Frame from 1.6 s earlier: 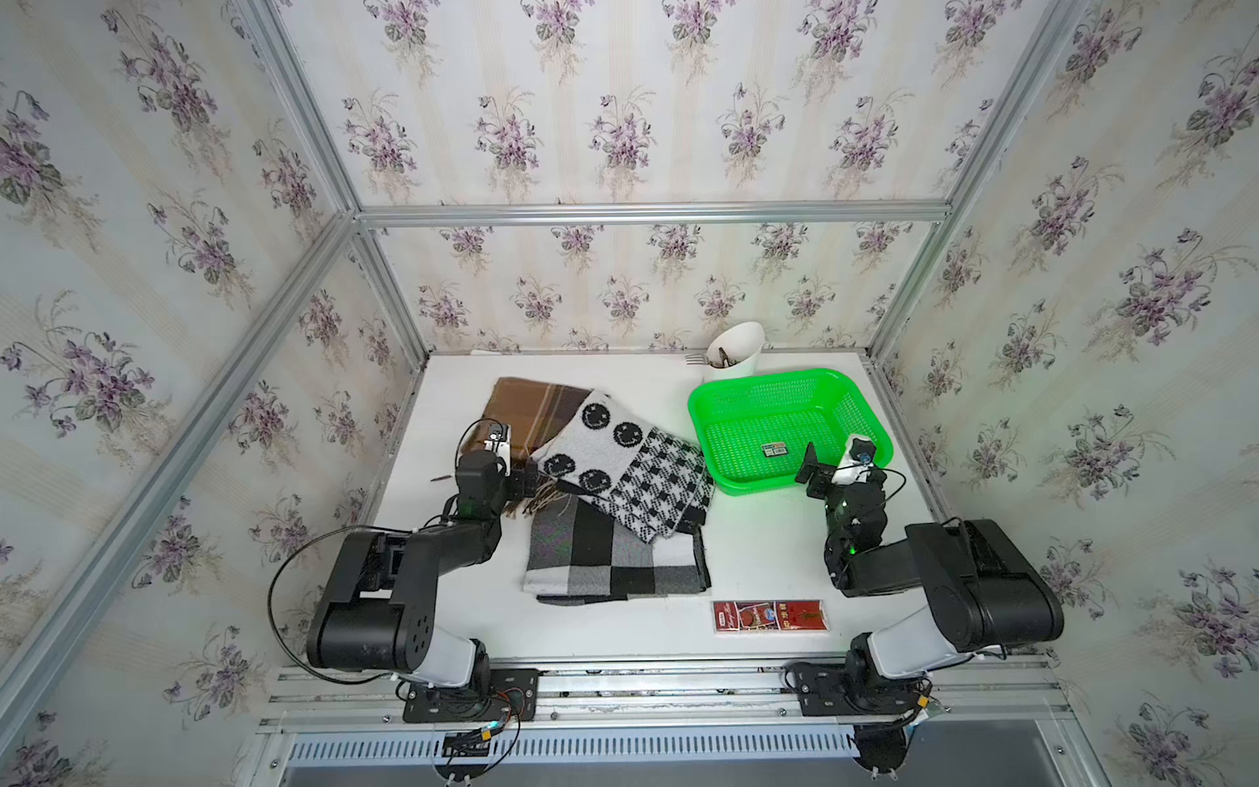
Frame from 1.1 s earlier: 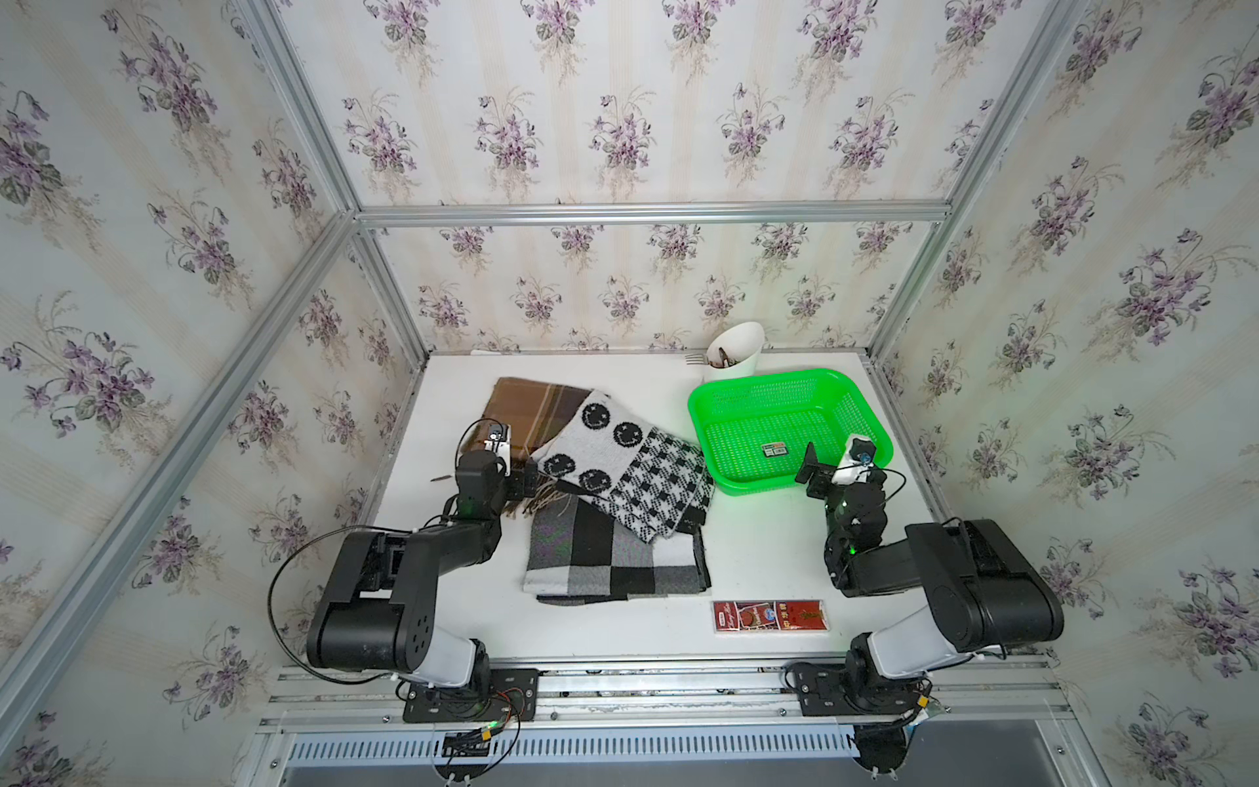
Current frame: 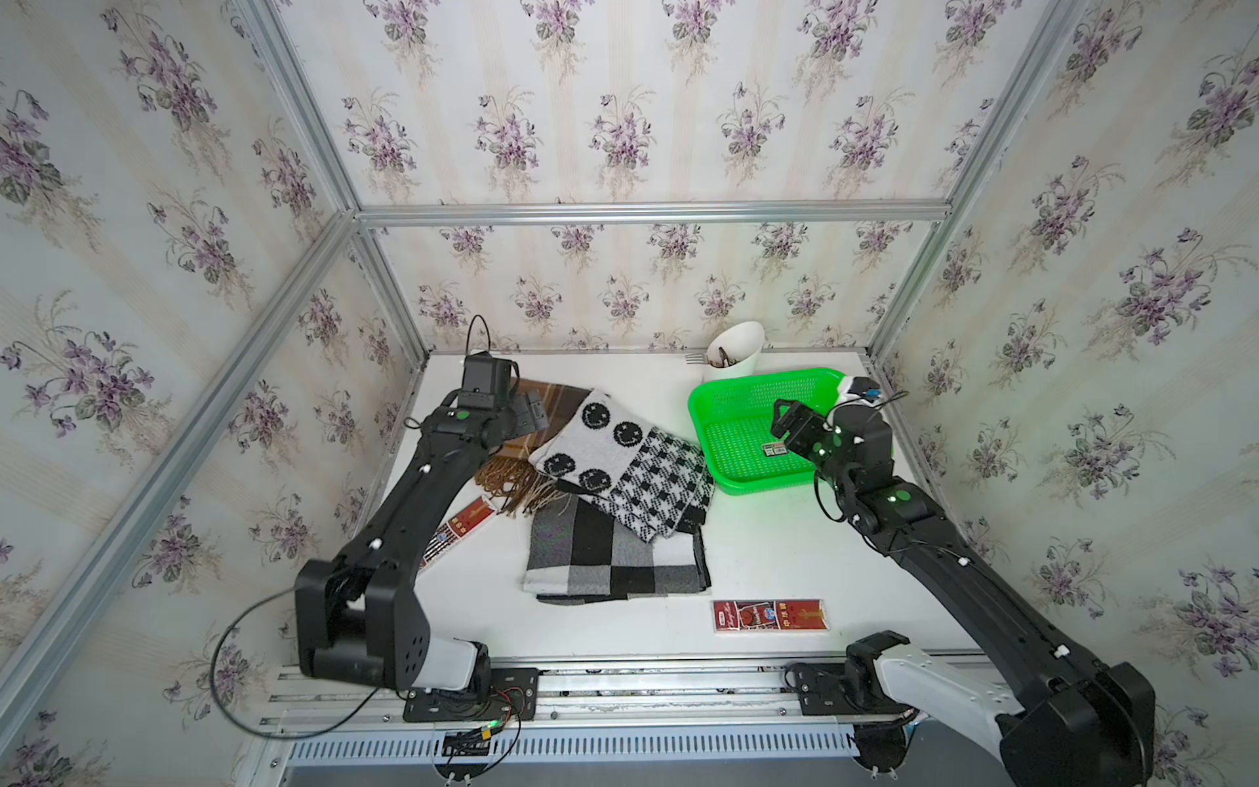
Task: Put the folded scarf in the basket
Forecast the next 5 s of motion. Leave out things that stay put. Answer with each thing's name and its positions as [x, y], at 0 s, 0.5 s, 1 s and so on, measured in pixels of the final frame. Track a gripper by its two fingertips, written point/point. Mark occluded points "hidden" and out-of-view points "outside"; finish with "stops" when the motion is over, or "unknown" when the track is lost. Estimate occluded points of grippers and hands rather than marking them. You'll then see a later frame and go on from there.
robot's left gripper: [490, 426]/[537, 410] [524, 492]/[560, 471] [560, 498]/[584, 469] [570, 486]/[577, 477] [556, 449]/[557, 448] [538, 486]/[560, 463] [549, 499]/[573, 471] [573, 507]/[598, 473] [590, 508]/[607, 482] [589, 497]/[602, 476] [588, 494]/[602, 473]
robot's right gripper: [777, 404]/[814, 424] [711, 469]/[743, 477] [707, 478]/[732, 484] [708, 479]/[733, 485] [692, 491]/[726, 499] [672, 496]/[702, 511] [667, 487]/[696, 504] [695, 478]/[725, 497] [725, 467]/[754, 488] [794, 460]/[818, 484] [809, 468]/[820, 481]

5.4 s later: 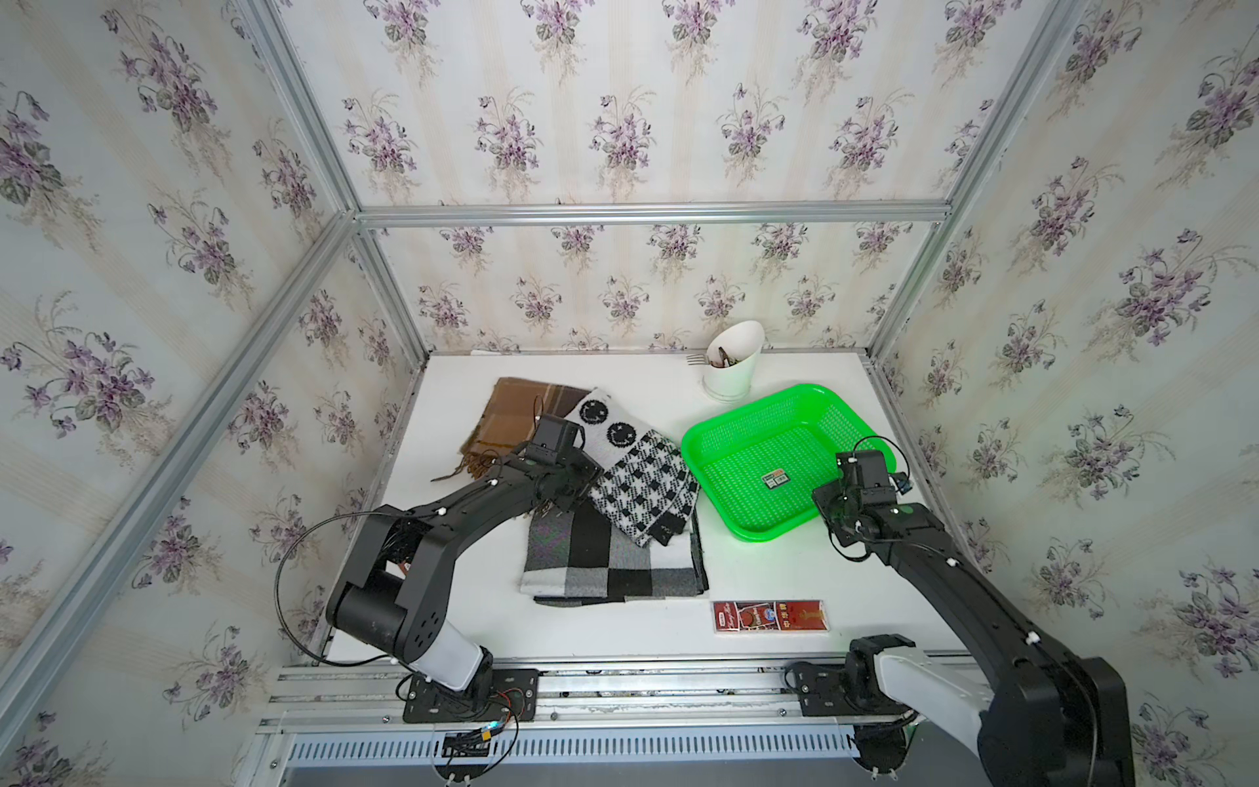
green plastic basket: [787, 460] [801, 482] [803, 484] [803, 484] [803, 484] [809, 482] stops
robot's left gripper: [587, 492]/[602, 471] [587, 493]/[601, 473] [587, 491]/[601, 472] [591, 467]/[593, 465] [575, 454]/[576, 452] [575, 459]/[576, 457] [582, 450]/[583, 447] [580, 450]/[582, 448] [576, 452]/[578, 450] [562, 488]/[567, 481] [515, 523]/[542, 484]
robot's right gripper: [823, 501]/[827, 507] [823, 531]/[828, 549] [827, 486]/[850, 518] [680, 502]/[712, 518] [647, 486]/[677, 508] [631, 500]/[658, 534] [624, 495]/[645, 531] [618, 479]/[633, 514] [622, 491]/[625, 499] [637, 477]/[639, 480] [661, 478]/[665, 481]

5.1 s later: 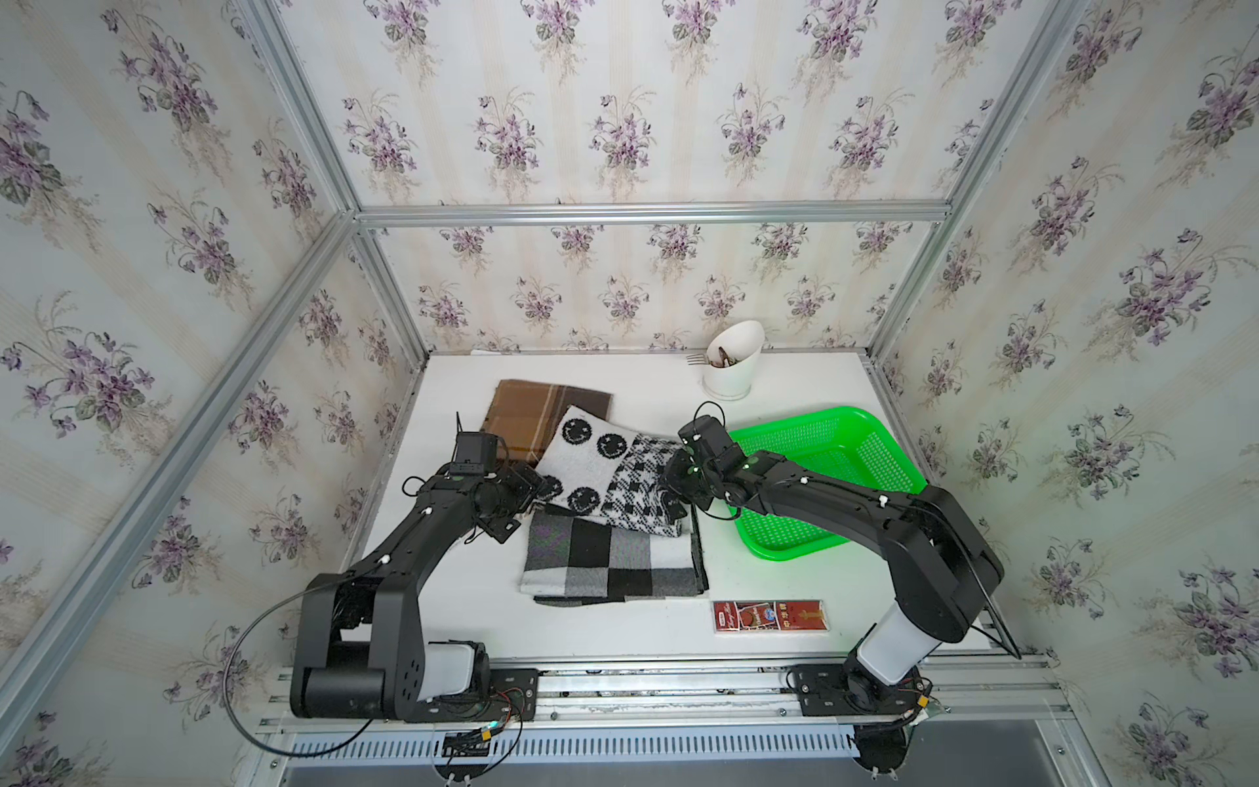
black and white smiley houndstooth scarf: [612, 472] [612, 471] [613, 469] [614, 468] [614, 468] [616, 468] [616, 468] [612, 453] [651, 413] [764, 432] [811, 450]
robot's left gripper: [520, 522]/[546, 485] [535, 501]/[544, 486] [524, 479]/[531, 470] [527, 506]/[541, 488] [532, 497]/[543, 482] [536, 502]/[547, 486] [542, 496]/[546, 491] [535, 455]/[536, 453] [568, 423]/[569, 421] [699, 449]/[701, 448] [748, 463]/[750, 462]
robot's right gripper: [661, 480]/[664, 482] [661, 481]/[665, 484] [658, 469]/[662, 471] [663, 464]/[667, 466] [667, 468]/[671, 470] [668, 468]/[671, 471] [667, 469]/[671, 471] [663, 442]/[667, 444] [710, 397]/[714, 400] [838, 430]/[842, 432] [860, 421]/[864, 424]

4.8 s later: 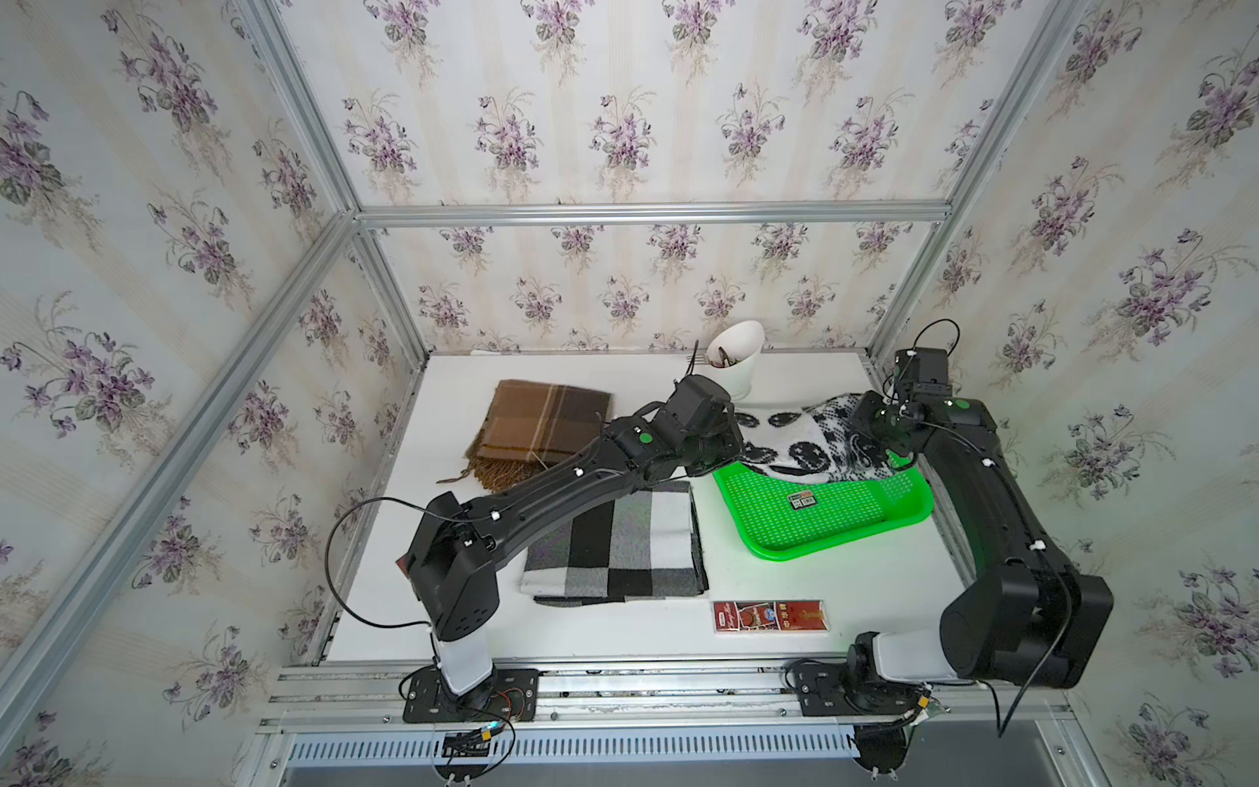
green plastic basket: [818, 480] [818, 480] [818, 480] [813, 479] [811, 478] [809, 478] [785, 477] [767, 476] stops
black and white smiley houndstooth scarf: [811, 439] [812, 466] [812, 479] [811, 485] [811, 486] [808, 486] [783, 485] [766, 483] stops
robot's left gripper: [741, 445]/[743, 444] [755, 494]/[757, 494] [769, 509]/[771, 509] [754, 520]/[773, 515] [751, 493]/[782, 484] [762, 495]/[789, 487] [722, 494]/[748, 484] [697, 481]/[727, 470] [652, 445]/[691, 432] [503, 533]/[536, 510] [497, 559]/[527, 534]
robot's right gripper: [860, 424]/[865, 426] [864, 448]/[868, 451] [859, 455]/[864, 457] [855, 442]/[887, 459] [885, 419]/[898, 428] [854, 457]/[860, 461] [834, 478]/[844, 487] [819, 466]/[832, 479] [776, 441]/[798, 455] [665, 500]/[684, 504] [615, 516]/[634, 517]

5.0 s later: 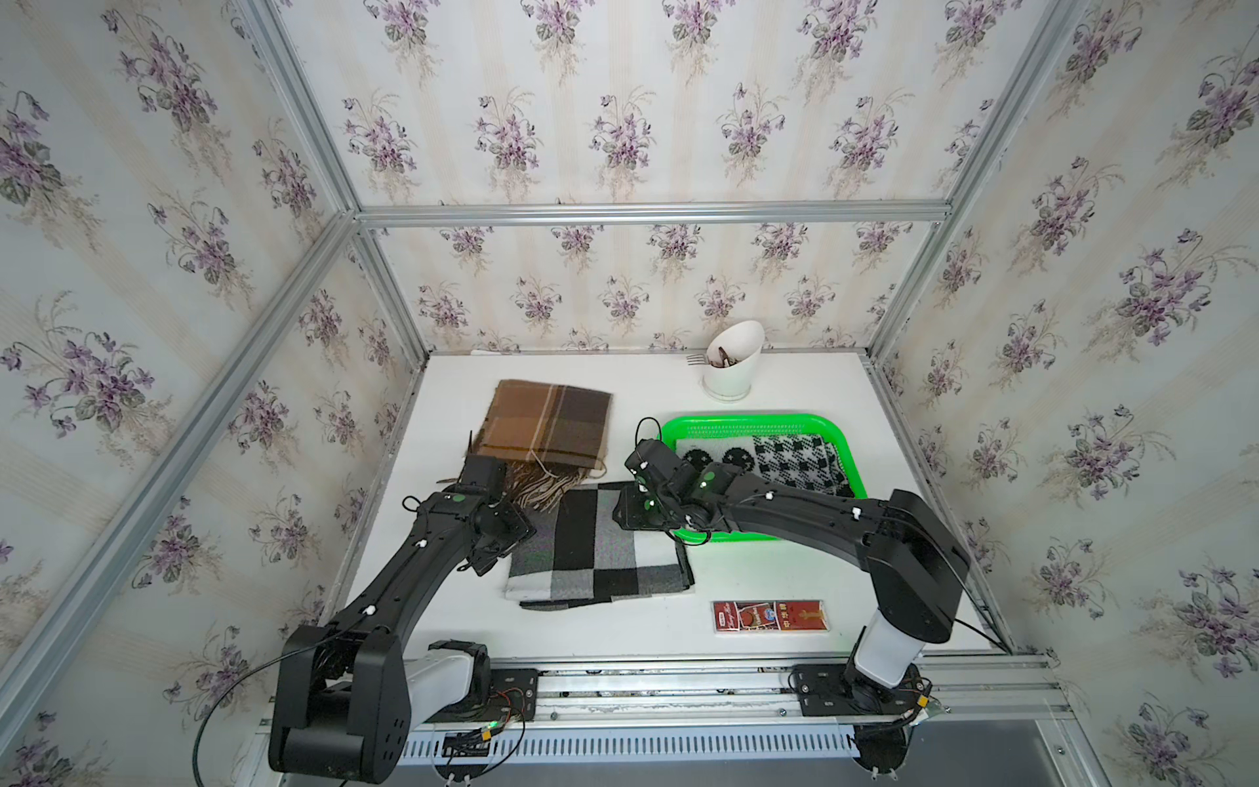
green plastic basket: [763, 476] [808, 464] stops
black and white smiley houndstooth scarf: [763, 482] [807, 470] stops
black and grey checked scarf: [600, 543] [600, 543] [600, 543] [600, 543] [603, 546] [602, 547] [603, 547] [607, 543] [615, 531] [638, 502] [713, 474]
robot's left gripper: [496, 558]/[527, 533] [499, 555]/[529, 532] [516, 573]/[541, 546] [520, 591]/[544, 564] [539, 602]/[561, 575] [512, 630]/[544, 596] [541, 633]/[561, 598] [550, 588]/[552, 586] [552, 560]/[554, 558] [574, 529]/[576, 527] [642, 500]/[644, 499]
robot's right gripper: [615, 515]/[634, 515] [679, 503]/[699, 506] [658, 501]/[684, 503] [650, 493]/[676, 494] [654, 494]/[657, 494] [656, 495]/[659, 495] [656, 495]/[660, 496] [662, 498]/[665, 498] [669, 483]/[673, 483] [695, 448]/[699, 449] [772, 414]/[776, 415]

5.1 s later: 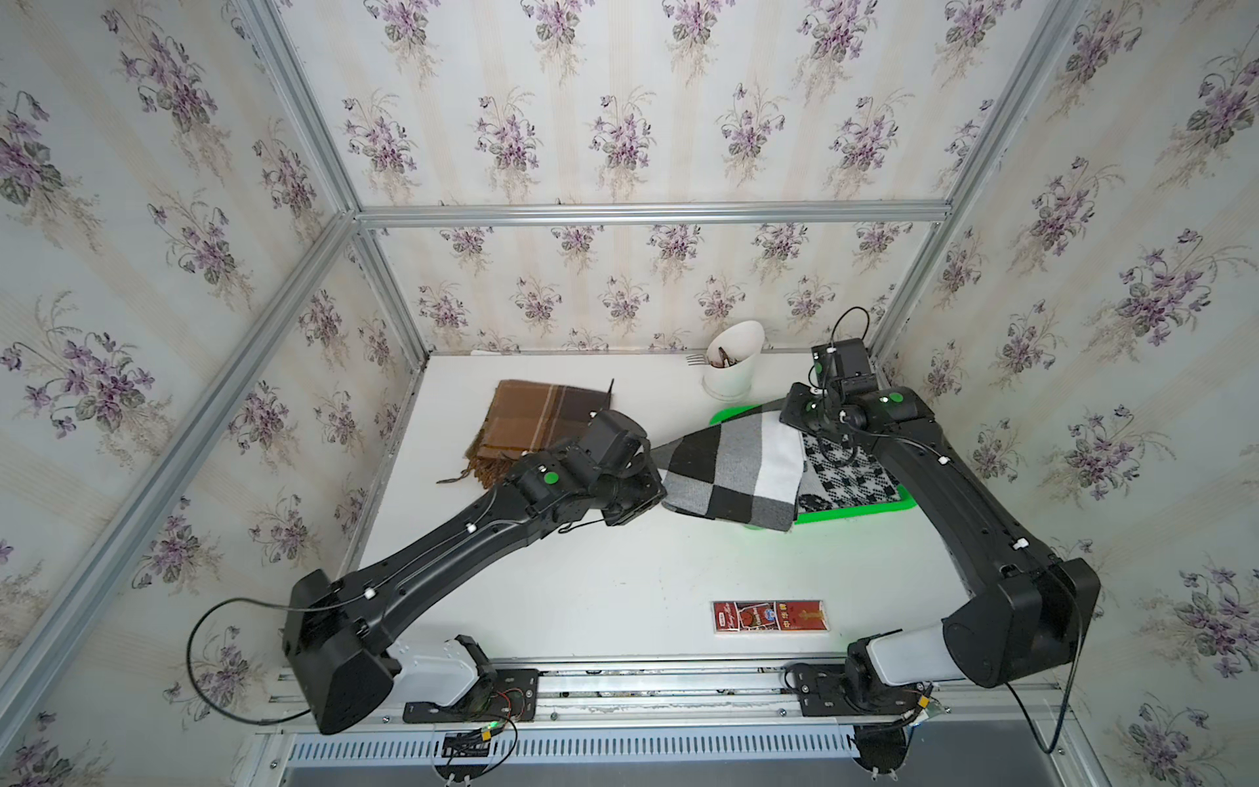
green plastic basket: [814, 462] [814, 462] [814, 462] [814, 462] [814, 462] [816, 458] [818, 456] [812, 456] [736, 454] [712, 453] [710, 453]
black and white smiley houndstooth scarf: [812, 468] [812, 468] [812, 468] [812, 468] [812, 468] [814, 465] [816, 464] [810, 464] [736, 462] [712, 460] [710, 460]
black and grey checked scarf: [730, 468] [789, 437] [822, 429] [828, 438] [822, 451] [819, 449] [820, 449] [814, 447] [736, 446] [714, 445] [712, 445]
robot's left gripper: [662, 493]/[664, 491] [729, 442]/[731, 441] [762, 447]/[764, 446] [771, 482]/[773, 481] [783, 497]/[786, 496] [762, 497]/[796, 485] [721, 474]/[752, 464] [722, 473]/[730, 470] [638, 469]/[644, 466] [605, 464]/[631, 455] [628, 427]/[653, 418]
robot's right gripper: [790, 411]/[794, 412] [846, 386]/[850, 388] [878, 378]/[882, 381] [877, 390]/[881, 392] [869, 394]/[873, 396] [861, 396]/[865, 397] [859, 393]/[868, 397] [871, 376]/[890, 386] [814, 424]/[827, 431] [778, 457]/[795, 464] [781, 465]/[796, 470]

